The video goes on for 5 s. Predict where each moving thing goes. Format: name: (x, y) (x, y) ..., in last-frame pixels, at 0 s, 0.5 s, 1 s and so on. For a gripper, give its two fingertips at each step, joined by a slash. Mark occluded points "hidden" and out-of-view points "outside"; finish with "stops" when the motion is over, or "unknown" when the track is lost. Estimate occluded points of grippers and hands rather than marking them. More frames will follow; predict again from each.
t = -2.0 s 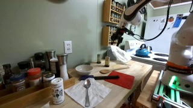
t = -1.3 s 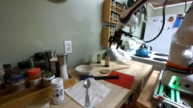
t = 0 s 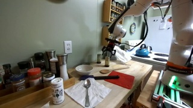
gripper: (110, 58)/(103, 56) (111, 60)/(104, 58) (110, 62)/(105, 61) (109, 61)/(105, 60) (109, 59)/(105, 58) (111, 60)/(107, 59) (112, 60)/(108, 60) (111, 62)/(107, 61) (111, 64)/(107, 63) (111, 63)/(105, 61) (113, 64)/(107, 61)

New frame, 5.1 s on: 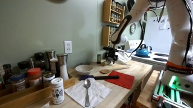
spice jar with tan powder and black lid: (106, 63) (107, 63) (109, 62) (111, 60) (111, 57) (111, 56) (110, 57) (109, 58) (106, 59) (104, 59) (103, 60)
gripper: (113, 64)/(107, 61) (111, 64)/(107, 63) (112, 63)/(108, 61) (115, 61)/(112, 60) (115, 54)/(111, 53) (116, 53)/(111, 53) (116, 52)/(112, 53) (112, 54)/(108, 55) (108, 56)/(104, 56) (105, 56)/(101, 56) (104, 57)/(99, 57)

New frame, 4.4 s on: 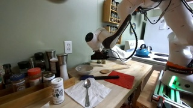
gripper: (106, 55)/(102, 56) (104, 57)/(99, 57) (103, 57)/(99, 57) (105, 55)/(97, 55) (105, 51)/(97, 52) (104, 47)/(97, 47) (104, 48)/(97, 49) (103, 52)/(96, 54) (103, 53)/(96, 54) (102, 55)/(96, 56) (101, 56)/(97, 57)

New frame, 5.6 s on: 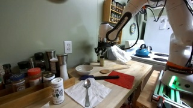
spice jar with green herbs and black lid: (99, 57) (103, 55) (109, 56) (113, 58) (115, 59) (112, 61) (111, 62) (110, 64) stops
gripper: (101, 55)/(98, 56) (105, 53)/(102, 54) (110, 54)/(107, 55) (114, 55)/(112, 57) (115, 56)/(114, 58) (111, 58)/(111, 61) (110, 58)/(110, 61) (110, 58)/(110, 61) (111, 57)/(111, 62) (111, 57)/(111, 62) (114, 58)/(112, 61)

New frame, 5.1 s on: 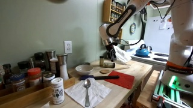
gripper: (115, 58)/(113, 61) (122, 59)/(117, 61) (126, 59)/(118, 61) (127, 59)/(118, 61) (126, 60)/(118, 61) (125, 60)/(116, 61) (120, 63)/(113, 62) (118, 64)/(113, 63) (117, 65)/(113, 64) (116, 66)/(114, 65) (115, 67)/(114, 66)

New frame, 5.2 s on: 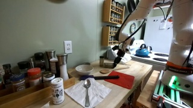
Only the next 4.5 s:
spice jar with green herbs and black lid: (109, 65) (111, 63) (113, 62) (117, 59) (119, 59) (119, 59) (118, 60) (118, 61) (117, 61) (116, 62)
gripper: (115, 67)/(114, 66) (116, 67)/(114, 66) (118, 63)/(116, 62) (123, 58)/(121, 58) (124, 55)/(122, 55) (123, 57)/(121, 56) (122, 56)/(120, 55) (121, 57)/(119, 56) (120, 58)/(118, 57) (120, 56)/(117, 55)

